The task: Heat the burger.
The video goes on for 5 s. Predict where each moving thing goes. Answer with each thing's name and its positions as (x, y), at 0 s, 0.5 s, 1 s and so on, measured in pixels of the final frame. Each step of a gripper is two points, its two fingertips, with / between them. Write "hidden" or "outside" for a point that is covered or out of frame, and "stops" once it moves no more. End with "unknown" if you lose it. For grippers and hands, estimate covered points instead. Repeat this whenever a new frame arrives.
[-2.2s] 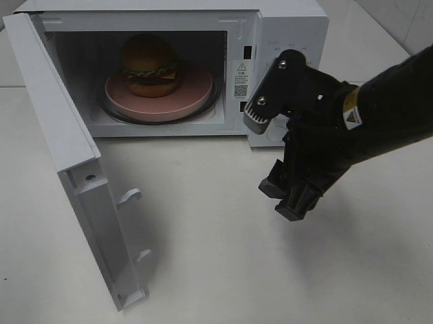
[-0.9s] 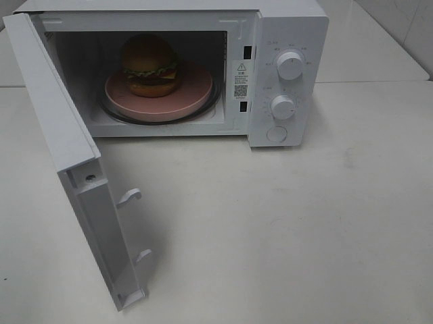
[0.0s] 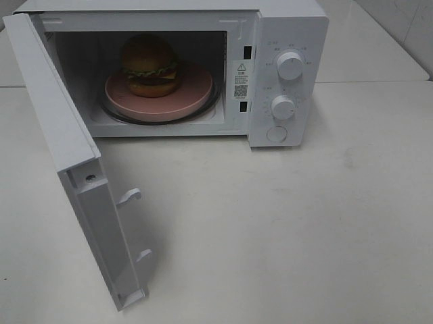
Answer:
white microwave door: (73, 154) (73, 154) (73, 154) (73, 154) (73, 154) (73, 154) (73, 154) (73, 154) (73, 154) (73, 154) (106, 129)
left gripper: outside outside outside outside outside outside outside outside outside (24, 118)/(28, 124) (62, 114)/(66, 119)

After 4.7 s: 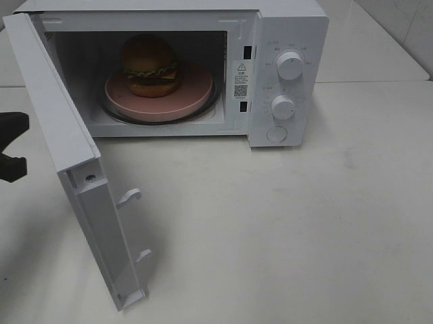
white microwave door: (73, 154) (129, 112) (141, 87) (141, 88) (141, 84) stops
left gripper: (24, 118)/(28, 124) (87, 111)/(91, 116) (133, 103)/(138, 107) (158, 78)/(163, 81) (183, 71)/(188, 74) (188, 73)/(194, 76) (195, 101)/(200, 104) (208, 153)/(217, 159) outside outside outside

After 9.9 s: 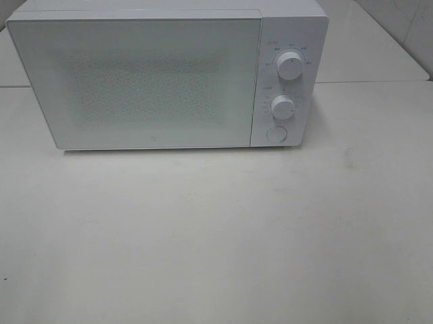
right gripper: outside outside (422, 122)/(432, 115) (400, 123)/(432, 115) (383, 115)/(432, 106) (373, 99)/(430, 91) (359, 93)/(422, 86) (329, 119)/(389, 114) (302, 124)/(358, 122) (272, 111)/(325, 110) (262, 104)/(311, 104)

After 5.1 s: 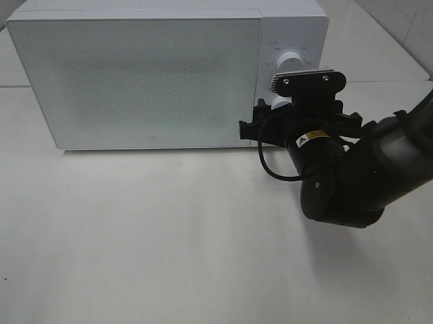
right gripper: (260, 103)/(309, 103) (257, 105)/(306, 104) (263, 105)/(302, 105) (269, 106)/(296, 106) (271, 105)/(295, 107) (272, 102)/(293, 111) (274, 100)/(292, 114) (276, 98)/(290, 115) (278, 96)/(287, 117) (281, 95)/(285, 118) (283, 95)/(282, 118)

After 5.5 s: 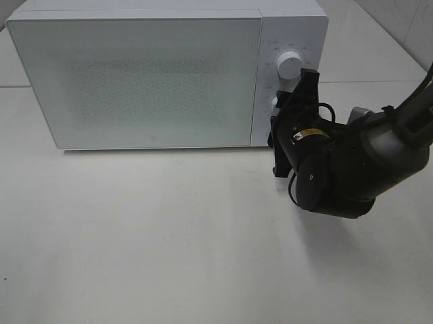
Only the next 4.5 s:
right gripper: (285, 95)/(279, 118) (286, 95)/(279, 118) (284, 95)/(279, 119) (280, 95)/(280, 131) (274, 100)/(278, 141) (265, 130)/(270, 146) (256, 160)/(261, 150) (319, 196)/(323, 187) outside outside

